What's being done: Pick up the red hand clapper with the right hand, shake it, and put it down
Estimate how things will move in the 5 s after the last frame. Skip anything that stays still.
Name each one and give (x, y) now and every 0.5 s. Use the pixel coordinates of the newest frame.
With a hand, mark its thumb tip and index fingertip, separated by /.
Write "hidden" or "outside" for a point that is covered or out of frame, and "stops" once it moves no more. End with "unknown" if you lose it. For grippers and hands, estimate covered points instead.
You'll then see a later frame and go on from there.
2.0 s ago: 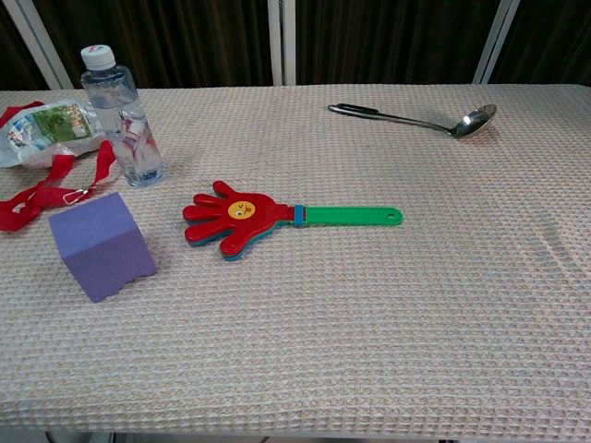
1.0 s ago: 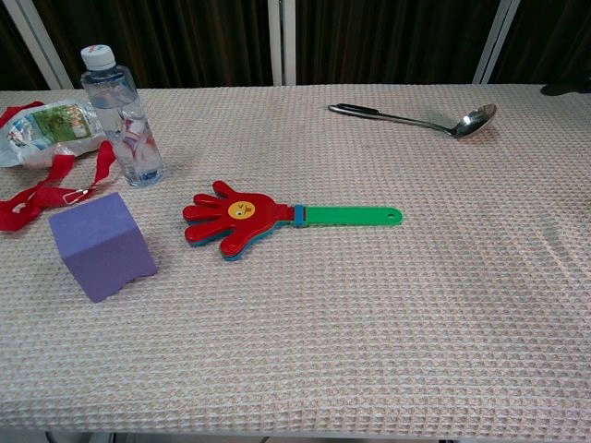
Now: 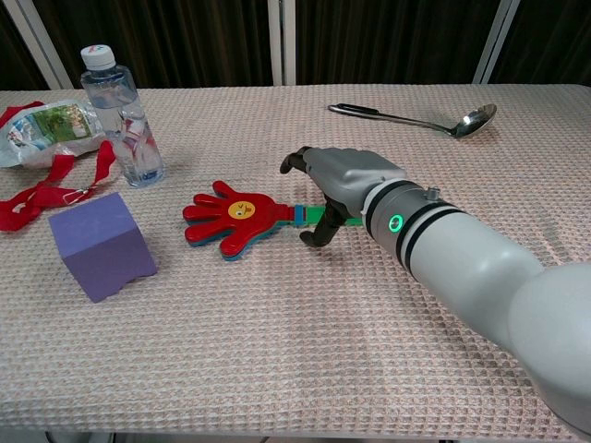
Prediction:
red hand clapper with green handle: (281, 217) (281, 217) (278, 215) (277, 206) (292, 179) (317, 101) (414, 31) (535, 14) (524, 19) (474, 35) (546, 14)
right robot hand: (301, 236)/(283, 171) (292, 226)/(279, 193) (283, 228)/(270, 199) (283, 215)/(275, 194) (298, 189)/(291, 170) (320, 114)/(320, 91) (346, 53)/(352, 28) outside (481, 18)/(493, 11) (464, 51)/(473, 28) outside

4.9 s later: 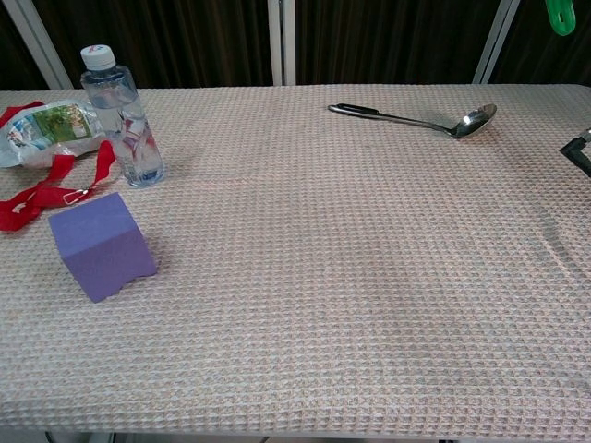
red hand clapper with green handle: (559, 11) (496, 28) (394, 86) (358, 92) (406, 28) (389, 37) (356, 118) (376, 52) (373, 17) (347, 68) (342, 128)
right robot hand: outside outside (361, 120)/(352, 99) (363, 97)/(353, 82) (399, 2)/(384, 20) (386, 36)/(376, 52) (367, 126)/(356, 104) (363, 47)/(361, 51) (359, 17)/(361, 21) (351, 79)/(351, 54) (352, 135)/(344, 103)

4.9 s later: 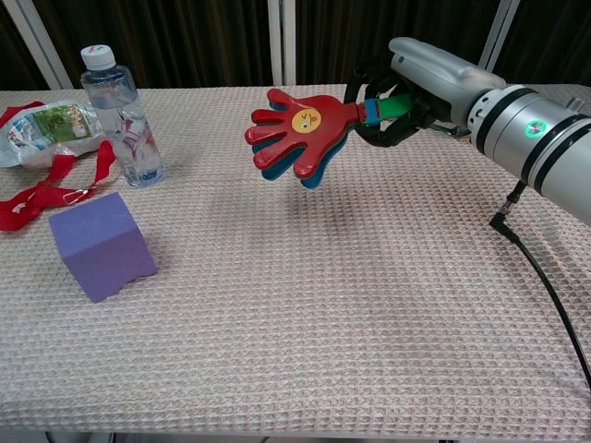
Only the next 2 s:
red hand clapper with green handle: (347, 118) (321, 166) (306, 195) stops
right robot hand: (356, 127)/(348, 104) (334, 166)/(326, 96) (409, 179)/(406, 70) (541, 164)/(547, 39) outside

